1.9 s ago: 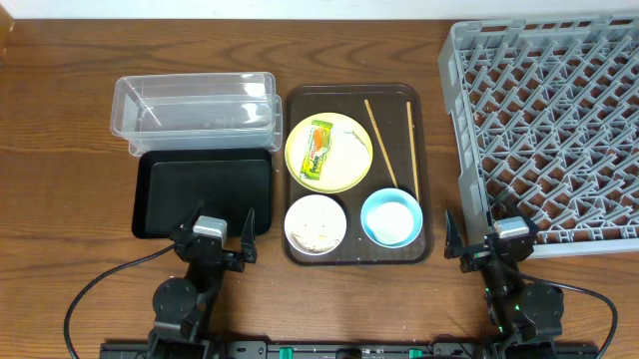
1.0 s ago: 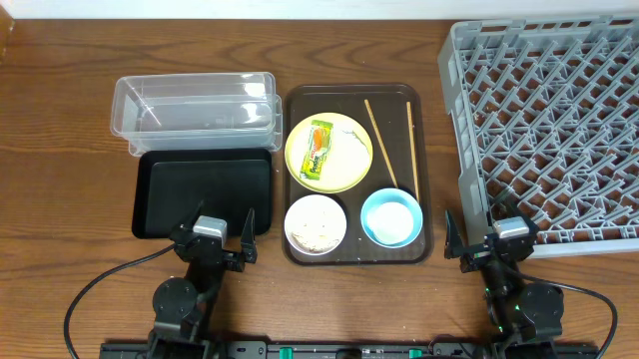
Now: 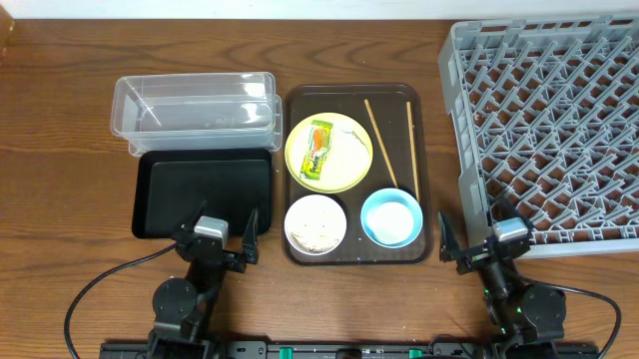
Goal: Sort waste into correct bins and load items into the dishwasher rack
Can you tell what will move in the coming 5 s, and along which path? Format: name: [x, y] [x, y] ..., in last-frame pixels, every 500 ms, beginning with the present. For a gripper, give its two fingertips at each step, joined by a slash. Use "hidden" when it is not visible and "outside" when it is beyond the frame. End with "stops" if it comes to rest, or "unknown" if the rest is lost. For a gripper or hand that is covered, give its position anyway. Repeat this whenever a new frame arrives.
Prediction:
white cup: [391, 221] [391, 221] [391, 221] [391, 221] [391, 221] [366, 174] [350, 168] [347, 167] [436, 177] [527, 192] [512, 194]
robot's left gripper: [209, 194]/[258, 209] [220, 180]/[269, 199] [274, 158]/[312, 173] [360, 192]/[395, 209] [382, 209]/[390, 212] [365, 164]/[366, 164] [336, 158]/[337, 159] [336, 162]/[336, 163] stops
robot's right gripper: [441, 211]/[494, 196] [443, 205]/[494, 186] [421, 176]/[466, 172] [451, 165]/[491, 175] [451, 168]/[491, 179] [441, 159]/[477, 159] [365, 195]/[377, 153] [343, 192]/[350, 158] [397, 167]/[414, 151] [517, 198]/[546, 214] [496, 188]/[526, 208]

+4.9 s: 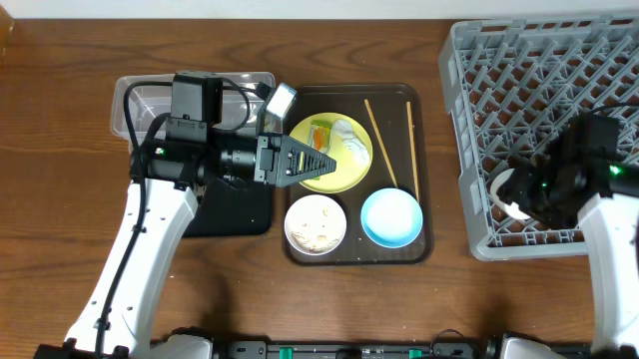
green and yellow snack wrapper: [316, 150] [316, 150] [316, 150] hidden hidden [283, 78] [232, 103] [205, 116] [198, 119] stops
robot's left gripper: [337, 158]/[336, 165] [335, 155]/[338, 161] [333, 151]/[370, 167] [323, 141]/[354, 151] [327, 153]/[330, 154] [316, 109]/[317, 109] [247, 90]/[270, 89] [321, 104]/[344, 110] [350, 131]/[374, 133] [354, 151]/[355, 151] [303, 97]/[304, 97]
robot's right gripper: [502, 190]/[528, 206] [478, 170]/[517, 199] [476, 159]/[518, 173] [464, 166]/[506, 177] stops

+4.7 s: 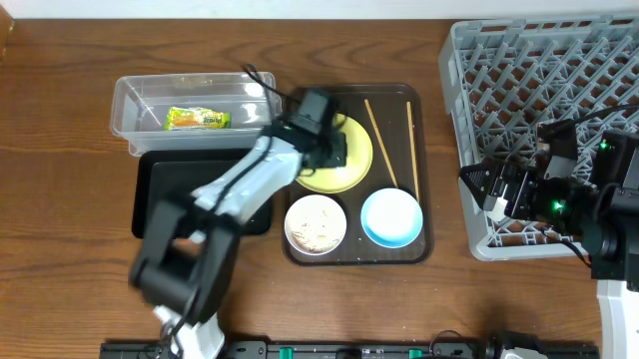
pale pink bowl: [316, 224] [316, 224] [316, 224] [316, 224] [316, 224] [310, 233] [281, 194] [254, 177] [242, 170] [240, 170] [237, 171]
rice and food scraps: [316, 229] [316, 229] [316, 229] [316, 229] [316, 229] [310, 238] [281, 199] [239, 197] [226, 201] [222, 199] [222, 198]
robot's left gripper: [344, 140]/[345, 140] [265, 91]/[266, 91] [259, 130]/[289, 132] [341, 211]/[365, 217] [353, 236]/[362, 238] [354, 236]/[355, 236] [318, 180]/[319, 180] [252, 158]/[252, 158] [229, 148]/[229, 148] [231, 153]/[231, 153] [226, 152]/[226, 152]

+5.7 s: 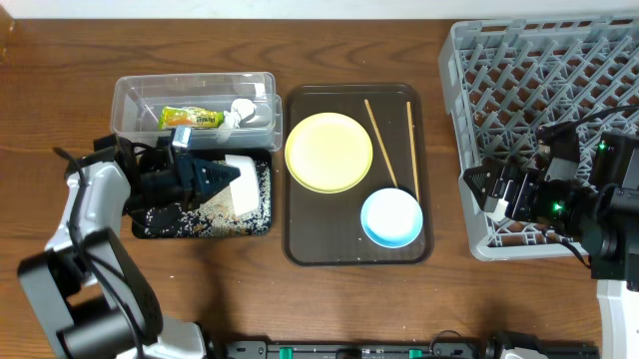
pale pink bowl: [242, 184] [282, 204] [314, 221] [318, 229] stops
robot's left gripper: [236, 162]/[236, 161] [316, 195]/[317, 195] [353, 220]/[354, 221] [337, 218]/[369, 228] [262, 157]/[310, 161] [247, 161]/[299, 167] [204, 133]/[261, 146] [191, 185]/[243, 193] [196, 195]/[246, 203] stops
robot's right gripper: [467, 170]/[511, 181] [468, 166]/[513, 176] [468, 166]/[513, 177] [467, 165]/[512, 176] [468, 165]/[513, 176] [468, 165]/[513, 176] [468, 165]/[513, 176] [468, 165]/[513, 176] [468, 165]/[513, 176] [468, 165]/[513, 176] [450, 166]/[484, 173]

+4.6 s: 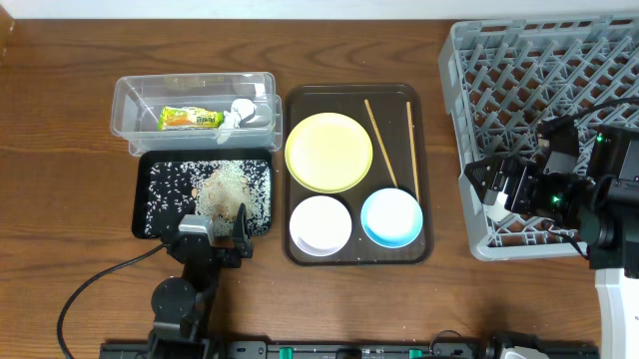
pale pink bowl: [321, 226] [321, 226] [321, 226] [321, 226] [321, 226] [321, 226] [321, 226] [321, 226] [321, 226] [323, 228] [336, 228]
light blue bowl: [391, 217] [391, 217] [391, 217] [398, 212] [443, 189] [532, 149] [571, 126] [539, 134] [520, 145] stops
robot's right gripper: [468, 165]/[513, 176] [427, 190]/[456, 193] [415, 221]/[433, 225] [421, 221]/[421, 221] [490, 153]/[490, 153] [603, 127]/[603, 127] [587, 131]/[587, 131] [518, 125]/[546, 125] [370, 162]/[399, 156] [338, 229]/[351, 229] [364, 225]/[364, 225]

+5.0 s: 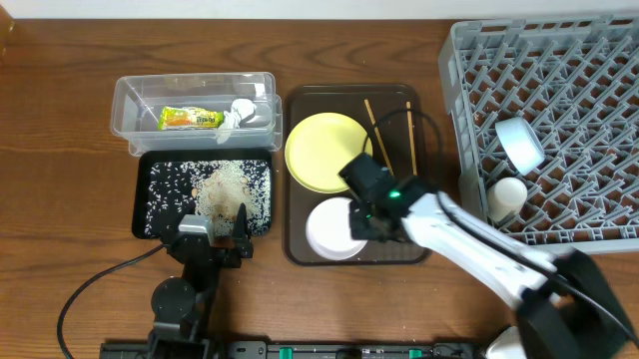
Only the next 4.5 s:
pale pink bowl: [336, 228] [425, 195] [513, 163] [601, 130] [557, 149] stops
yellow plate: [329, 153] [329, 153] [329, 153] [329, 153] [329, 153] [329, 153] [328, 163] [356, 154] [492, 86] [602, 107]
robot's right gripper: [364, 225]/[364, 225] [564, 129]/[564, 129] outside [605, 130]/[607, 131] [531, 121]/[566, 121] [377, 152]/[402, 154] [352, 173]/[366, 179] [378, 168]/[378, 168] [592, 105]/[592, 105] outside

